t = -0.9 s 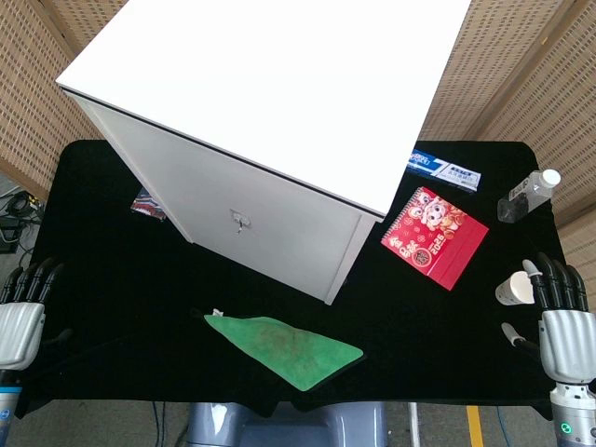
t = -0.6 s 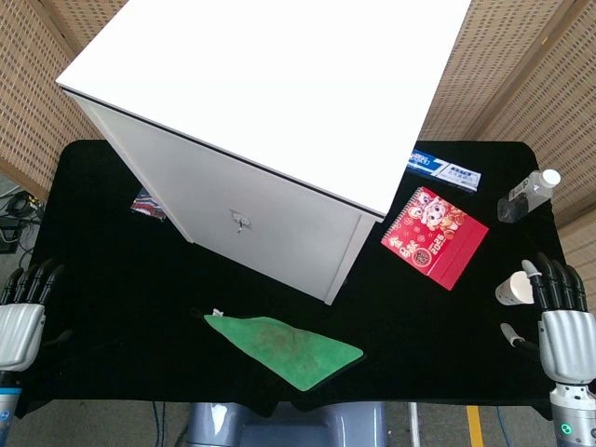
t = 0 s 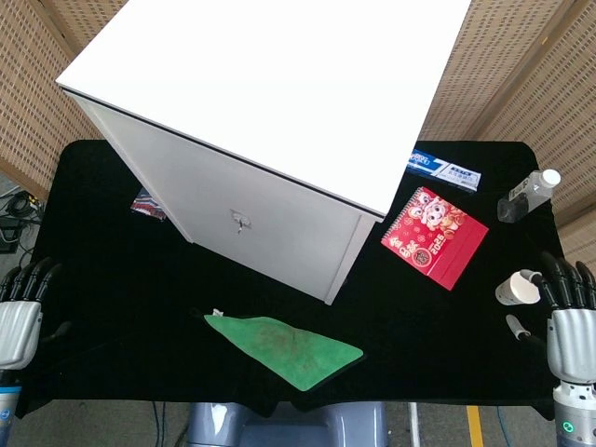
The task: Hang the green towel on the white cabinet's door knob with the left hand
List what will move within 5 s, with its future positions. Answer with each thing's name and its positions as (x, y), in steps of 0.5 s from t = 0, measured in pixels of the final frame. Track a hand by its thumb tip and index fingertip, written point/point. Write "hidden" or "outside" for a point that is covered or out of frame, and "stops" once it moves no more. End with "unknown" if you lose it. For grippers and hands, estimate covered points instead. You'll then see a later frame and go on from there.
green towel: (285, 347) (285, 347) (285, 347) (285, 347) (285, 347) (285, 347) (285, 347) (285, 348) (281, 344) (266, 332) (266, 308)
left robot hand: (69, 324)/(60, 265) (81, 332)/(76, 272) (96, 338)/(97, 279) (141, 349)/(154, 303) (186, 341)/(201, 314) (206, 334)/(219, 313) (219, 329)/(231, 314) (222, 326)/(229, 318) (221, 315)/(228, 307) (224, 309)/(234, 305) (241, 289)/(252, 285)
right robot hand: (509, 317)/(522, 272) (502, 331)/(514, 269) (499, 333)/(511, 267) (498, 332)/(512, 265) (500, 330)/(519, 261) (500, 329)/(519, 260) (502, 328)/(522, 259) (502, 328)/(524, 259) (503, 328)/(526, 259) stops

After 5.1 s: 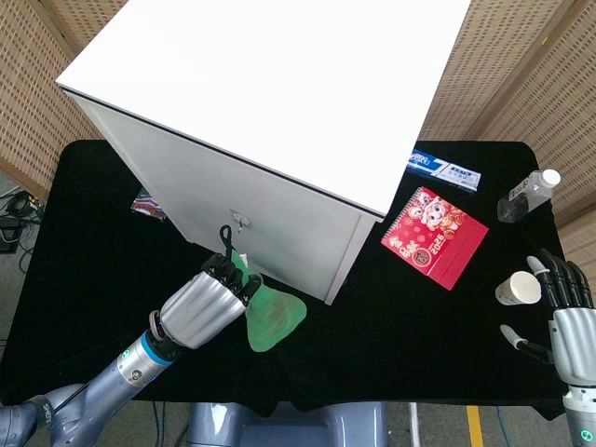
green towel: (265, 304) (270, 306) (278, 301) (279, 302) (277, 302) (269, 300) (270, 299) (272, 300) (265, 299) stops
left robot hand: (245, 285)/(255, 280) (251, 280)/(262, 276) (257, 282)/(268, 277) (259, 283)/(270, 277) (256, 281)/(267, 276) (250, 278)/(260, 272) (250, 277)/(260, 271) (247, 277)/(257, 272) (231, 283)/(242, 272) (186, 307)/(204, 268) (103, 337)/(109, 275)
right robot hand: (503, 327)/(529, 258) (502, 327)/(528, 258) (502, 327)/(529, 258) (502, 327)/(528, 258) (502, 328)/(527, 258) (500, 329)/(524, 259) (498, 329)/(523, 259) (498, 329)/(523, 259) (499, 330)/(525, 259) (499, 330)/(523, 261) (494, 332)/(512, 264)

